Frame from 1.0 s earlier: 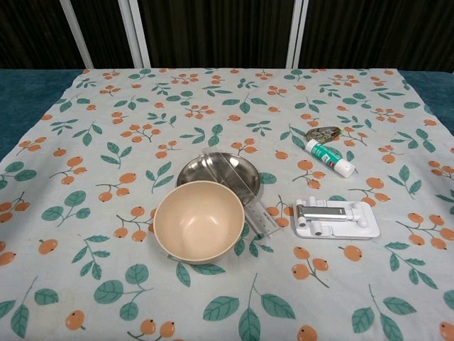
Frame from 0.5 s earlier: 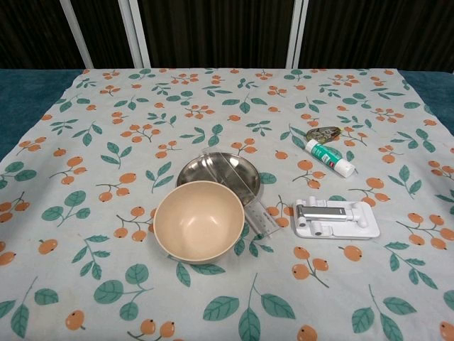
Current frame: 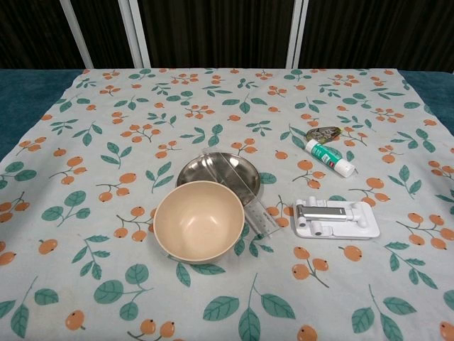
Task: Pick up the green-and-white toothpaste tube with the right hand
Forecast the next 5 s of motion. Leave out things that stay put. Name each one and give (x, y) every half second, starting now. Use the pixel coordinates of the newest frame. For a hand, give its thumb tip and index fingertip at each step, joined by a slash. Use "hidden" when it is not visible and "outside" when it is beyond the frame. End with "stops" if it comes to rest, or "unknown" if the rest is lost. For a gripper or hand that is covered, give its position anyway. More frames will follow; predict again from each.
green-and-white tube: (330, 158) (330, 158) (330, 158) (330, 158) (330, 158) (330, 158) (329, 161) (331, 161) (333, 163) (321, 145) (328, 84)
right robot hand: outside outside outside (379, 161)/(367, 112) (331, 166)/(326, 136) (325, 166)/(326, 141) (321, 168)/(323, 147) (322, 166)/(323, 148) (323, 170)/(326, 151) (311, 150)/(316, 132) (319, 82)/(326, 65)

